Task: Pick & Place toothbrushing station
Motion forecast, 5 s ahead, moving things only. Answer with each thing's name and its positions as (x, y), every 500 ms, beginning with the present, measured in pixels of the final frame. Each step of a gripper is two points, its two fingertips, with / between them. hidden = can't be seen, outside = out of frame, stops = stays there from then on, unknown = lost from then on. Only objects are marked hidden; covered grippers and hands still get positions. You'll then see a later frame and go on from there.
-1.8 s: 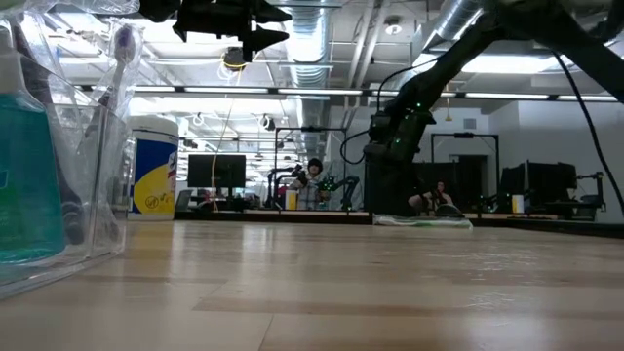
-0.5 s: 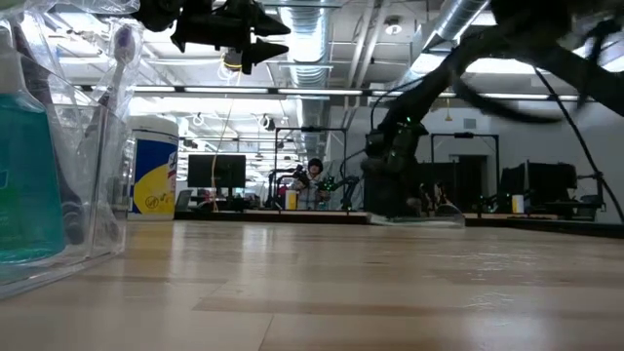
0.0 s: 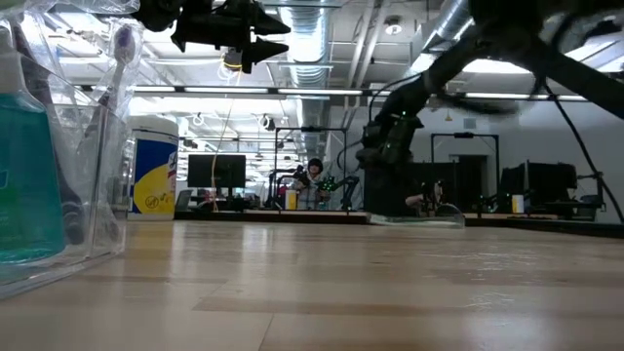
wrapped green and white toothbrush: (416, 221) (414, 221) (408, 206) (341, 94) hidden hidden hidden hidden hidden hidden hidden
robot's left gripper: (288, 47)/(290, 31) (287, 49)/(289, 33) (287, 49)/(289, 33) (276, 60)/(280, 46) (276, 57)/(280, 42) (277, 41)/(276, 28) (263, 20)/(259, 6) (257, 50)/(254, 36) (255, 42)/(253, 29) (256, 40)/(253, 26) (249, 21)/(245, 7)
robot's right gripper: (370, 199)/(377, 204) (373, 220)/(379, 223) (361, 199)/(362, 199) (310, 60)/(310, 61) outside outside outside outside outside outside outside

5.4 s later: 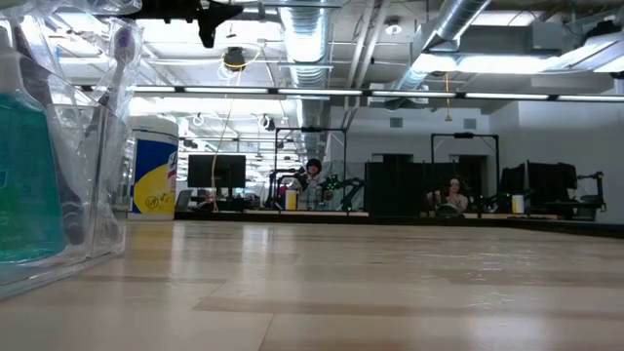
wrapped purple toothbrush: (96, 131) (92, 130) (88, 129) (83, 127) stops
robot's left gripper: (244, 8)/outside outside outside outside outside outside outside outside outside outside outside

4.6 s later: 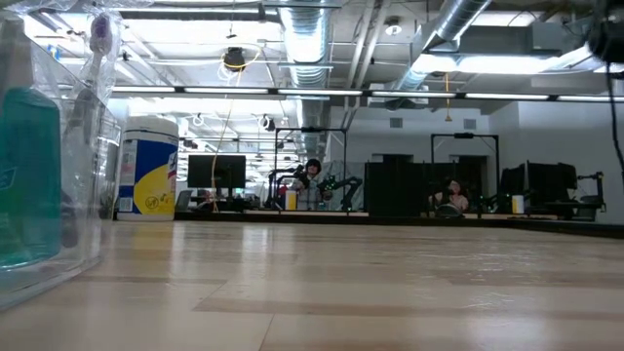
robot's left gripper: outside outside outside outside outside outside outside (161, 44)/(156, 27) (174, 86)/(171, 71) stops
robot's right gripper: outside outside/(529, 12) (549, 5)/(537, 29) outside/(519, 12) outside outside outside outside outside (552, 6)/(542, 25) (487, 77)/(482, 93)

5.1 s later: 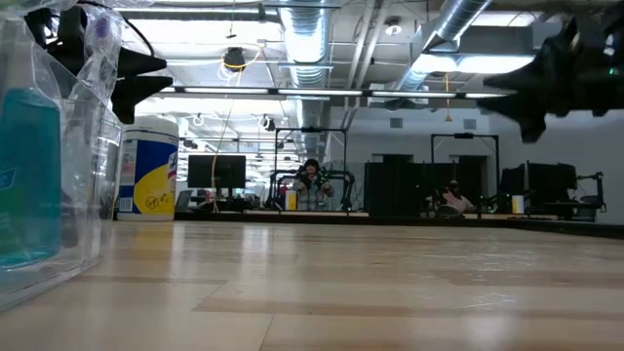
robot's left gripper: (173, 82)/(168, 67) (177, 102)/(173, 89) (168, 141)/(176, 133) (171, 149)/(178, 140) (166, 161)/(174, 153) (170, 115)/(174, 104) (170, 101)/(174, 90) stops

